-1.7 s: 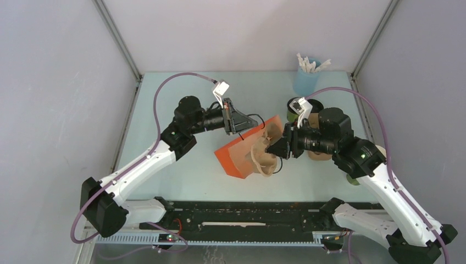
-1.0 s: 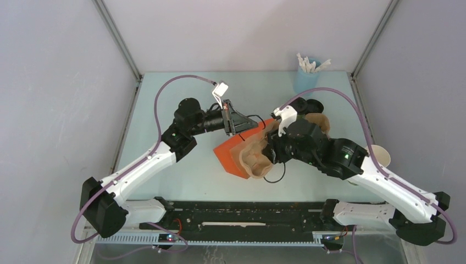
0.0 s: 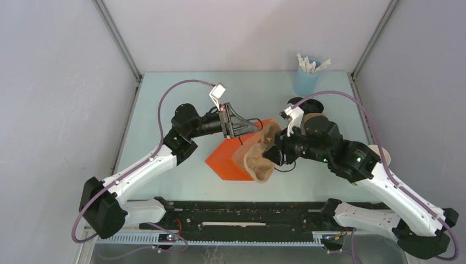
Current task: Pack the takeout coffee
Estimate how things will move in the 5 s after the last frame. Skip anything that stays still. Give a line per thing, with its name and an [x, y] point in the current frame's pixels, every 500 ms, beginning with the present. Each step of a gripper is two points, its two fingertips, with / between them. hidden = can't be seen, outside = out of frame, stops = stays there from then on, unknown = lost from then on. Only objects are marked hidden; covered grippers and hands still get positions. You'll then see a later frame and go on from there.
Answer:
orange paper bag: [241, 152] [241, 156] [242, 160] [230, 164] [231, 166] [235, 161] [242, 160] [241, 162] [235, 161] [232, 158] [242, 162]
brown pulp cup carrier: [262, 152] [264, 151] [265, 151] [261, 157] [259, 160] [267, 157] [269, 160] [258, 165] [247, 165] [250, 161] [265, 161]
robot's left gripper: [259, 128]/[259, 128] [258, 131]/[258, 131] [263, 129]/[263, 129] [262, 132]/[262, 132] [264, 134]/[264, 134] [272, 128]/[272, 128] [283, 122]/[283, 122] [270, 129]/[270, 129] [264, 128]/[264, 128] [260, 128]/[260, 128] [272, 134]/[272, 134]
robot's right gripper: [263, 155]/[270, 150] [264, 164]/[268, 158] [268, 151]/[274, 145] [262, 159]/[268, 152] [257, 160]/[262, 153] [262, 160]/[267, 153] [274, 158]/[282, 152] [267, 164]/[275, 159] [251, 160]/[259, 154] [253, 163]/[259, 156] [260, 157]/[265, 150]

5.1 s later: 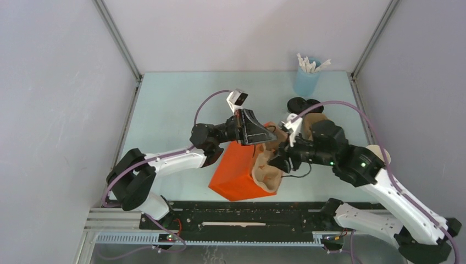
orange paper bag: [246, 163] [250, 161] [255, 159] [259, 157] [261, 155] [262, 152] [264, 150] [265, 147] [267, 145] [266, 143] [263, 142]
brown pulp cup carrier: [269, 162] [268, 160] [267, 157] [267, 155] [269, 151] [270, 149] [268, 147] [267, 147] [265, 148] [262, 146] [260, 145]
robot's left gripper: [276, 136]/[276, 136] [275, 131]/[275, 131] [268, 129]/[268, 129] [267, 130]/[267, 130] [267, 130]/[267, 130] [267, 130]/[267, 130] [266, 130]/[266, 130] [238, 125]/[248, 122] [226, 144]/[242, 143] [227, 139]/[240, 137] [229, 139]/[239, 138]
robot's right gripper: [268, 161]/[273, 154] [274, 166]/[278, 159] [270, 155]/[276, 150] [268, 154]/[275, 148] [277, 148]/[285, 143] [275, 147]/[283, 142] [279, 145]/[287, 142] [276, 145]/[285, 143] [275, 146]/[283, 142] [268, 144]/[276, 139] [263, 141]/[270, 136]

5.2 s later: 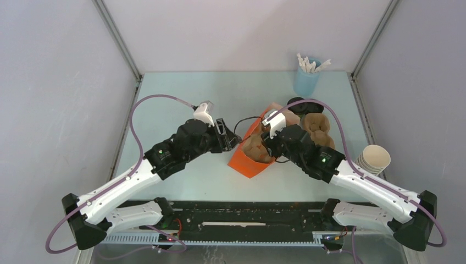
orange paper bag: [261, 141] [261, 141] [259, 141] [255, 141] [252, 142] [251, 129] [249, 120] [245, 128] [243, 129] [241, 138] [237, 135]
brown pulp cup carrier: [259, 144] [258, 145] [257, 145] [253, 144] [251, 145] [250, 133] [248, 126] [243, 134] [243, 136] [243, 144] [237, 140]
robot's left gripper: [229, 138]/[239, 137] [229, 139]/[239, 138] [230, 138]/[238, 137] [232, 138]/[237, 138] [230, 138]/[237, 138] [221, 123]/[226, 122] [212, 95]/[212, 95] [218, 107]/[218, 107] [205, 111]/[205, 111] [197, 103]/[197, 103] [205, 104]/[205, 104]
robot's right gripper: [263, 142]/[269, 136] [258, 146]/[272, 134] [261, 146]/[277, 135] [284, 122]/[306, 119] [272, 120]/[292, 123] [266, 119]/[268, 119] [274, 100]/[274, 100] [261, 108]/[261, 108] [266, 106]/[266, 106] [263, 99]/[263, 99] [256, 105]/[256, 105]

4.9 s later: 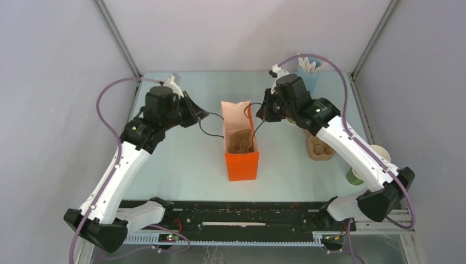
orange paper bag: [240, 141] [216, 99] [220, 136] [228, 125] [230, 124] [233, 128] [234, 131] [237, 135] [243, 147] [241, 144] [234, 142]
brown pulp cup carrier: [240, 145] [212, 104] [221, 141] [231, 130] [232, 128] [237, 129] [242, 131] [247, 137] [255, 147] [253, 145] [239, 147]
robot's left gripper: [206, 113]/[206, 113] [193, 79]/[193, 79] [197, 128]/[197, 128] [208, 133]/[208, 133] [214, 149]/[214, 149] [212, 157]/[212, 157] [214, 160]/[214, 160] [199, 132]/[199, 132] [209, 164]/[209, 164] [203, 135]/[203, 135] [194, 134]/[194, 134]
robot's right gripper: [257, 114]/[257, 114] [242, 91]/[242, 91] [229, 118]/[229, 118] [237, 95]/[237, 95] [229, 103]/[229, 103] [224, 111]/[224, 111] [231, 115]/[231, 115] [241, 99]/[241, 99] [230, 121]/[230, 121] [232, 101]/[232, 101] [243, 111]/[243, 111]

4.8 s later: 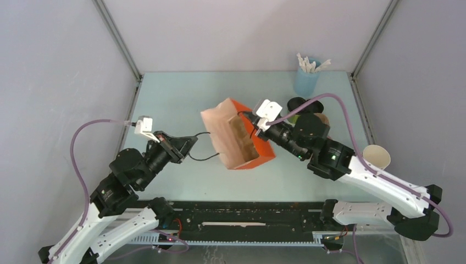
orange paper bag: [237, 136] [230, 145] [230, 120] [225, 127] [217, 141] stops
brown pulp cup carrier: [245, 139] [231, 152] [234, 123] [230, 131] [221, 148] [216, 148] stops
robot's left gripper: [196, 136]/[196, 136] [196, 124]/[196, 124] [208, 134]/[208, 134] [201, 137]/[201, 137] [179, 108]/[179, 108] [187, 112]/[187, 112] [191, 114]/[191, 114] [189, 118]/[189, 118] [192, 122]/[192, 122] stops
robot's right gripper: [244, 111]/[244, 111] [243, 101]/[243, 101] [238, 113]/[238, 113] [233, 125]/[233, 125] [238, 118]/[238, 118] [235, 132]/[249, 127] [284, 105]/[311, 97] [279, 101]/[299, 98] [289, 102]/[308, 101] stops

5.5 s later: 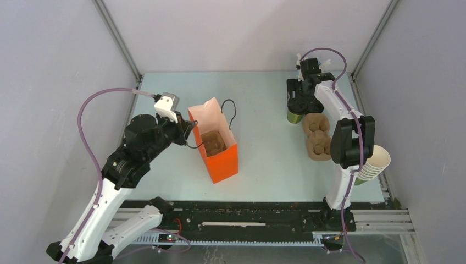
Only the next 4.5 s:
orange paper bag: [216, 140] [215, 140] [213, 141] [213, 141] [213, 141] [213, 141] [212, 138] [221, 124] [224, 128] [223, 134]
brown pulp cup carrier: [215, 146] [214, 146] [213, 146] [213, 146] [213, 146] [213, 146] [212, 143] [216, 123] [219, 127] [220, 130]
green coffee cup with black lid: [296, 110] [295, 110] [284, 113] [281, 117] [278, 121] [276, 124] [277, 123] [275, 129] [269, 156] [252, 161]
robot's left gripper: [193, 123]/[193, 123] [193, 124]/[194, 124] [150, 116]/[175, 118] [183, 78]/[204, 85] [196, 101]/[210, 107] [203, 103]/[208, 105] [206, 100]/[206, 100] [201, 95]/[201, 95] [201, 122]/[201, 122] [197, 136]/[197, 136]
robot's right gripper: [291, 104]/[308, 104] [291, 103]/[307, 103] [277, 107]/[294, 105] [273, 119]/[289, 115] [275, 120]/[291, 115] [275, 122]/[290, 117] [276, 122]/[292, 117] [277, 130]/[292, 120] [275, 168]/[283, 148] [256, 172]/[261, 150]

